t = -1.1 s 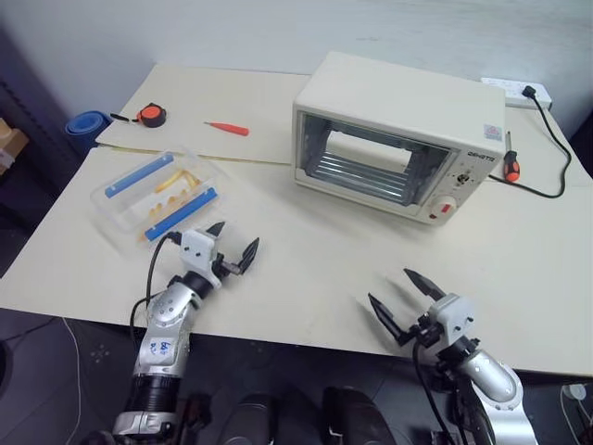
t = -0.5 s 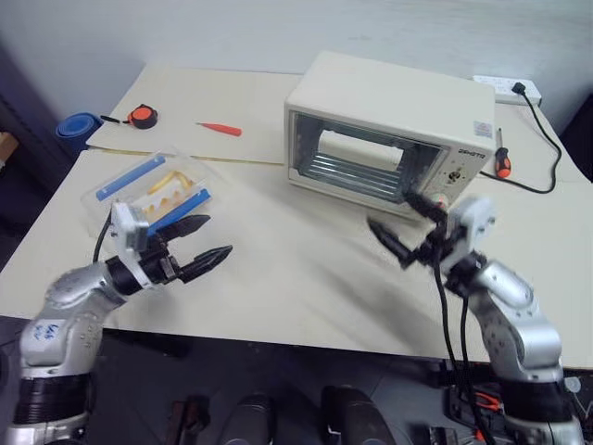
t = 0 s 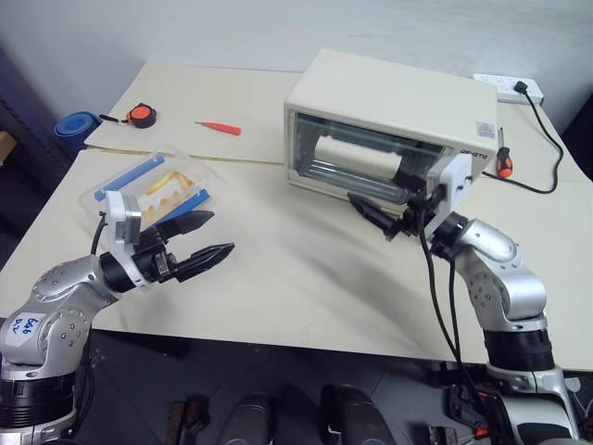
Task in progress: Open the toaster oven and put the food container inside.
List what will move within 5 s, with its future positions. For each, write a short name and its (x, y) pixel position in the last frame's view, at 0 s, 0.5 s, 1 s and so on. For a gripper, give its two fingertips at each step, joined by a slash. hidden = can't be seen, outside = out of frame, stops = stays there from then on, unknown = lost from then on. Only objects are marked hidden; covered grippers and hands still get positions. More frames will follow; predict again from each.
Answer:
glass toaster oven door with white handle: (359, 165) (349, 195) (345, 219) (339, 231) stops
clear food container with blue clips: (145, 199) (145, 199) (149, 199) (146, 200) (153, 199) (154, 199) (145, 202) (197, 204) (285, 207) (338, 213) (339, 208)
left gripper: (214, 214)/(234, 245) (256, 187)/(267, 202) (289, 190)/(291, 193) (267, 229)/(270, 232) (122, 276)/(150, 268) (62, 272)/(92, 263) (105, 227)/(113, 230) (158, 209)/(161, 215) (237, 194)/(240, 199) (283, 181)/(285, 185) (254, 195)/(257, 199)
right gripper: (386, 173)/(347, 194) (374, 220)/(341, 255) (398, 259)/(368, 295) (428, 255)/(395, 293) (391, 230)/(364, 277) (364, 222)/(341, 273) (360, 219)/(337, 269) (384, 230)/(356, 276) (416, 246)/(381, 287) (420, 259)/(386, 293) (357, 273)/(349, 288)

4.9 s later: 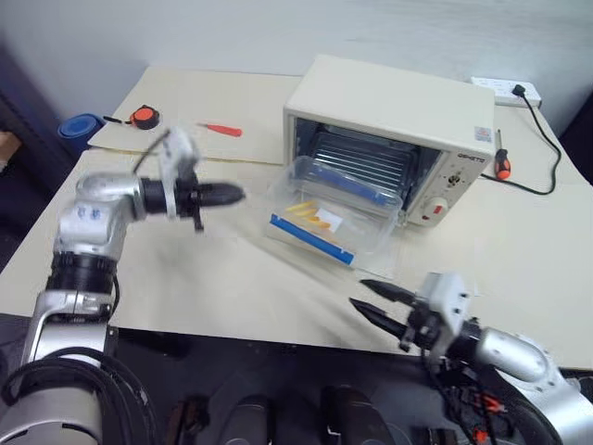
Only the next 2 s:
clear food container with blue clips: (335, 211) (356, 195) (365, 170) (364, 165) (358, 163)
left gripper: (242, 191)/(245, 196) (303, 209)/(306, 212) (307, 177)/(310, 181) (290, 181)/(292, 195) (249, 211)/(250, 248)
right gripper: (359, 281)/(349, 299) (348, 243)/(346, 246) (364, 212)/(361, 215) (375, 217)/(372, 221) (391, 260)/(389, 265)

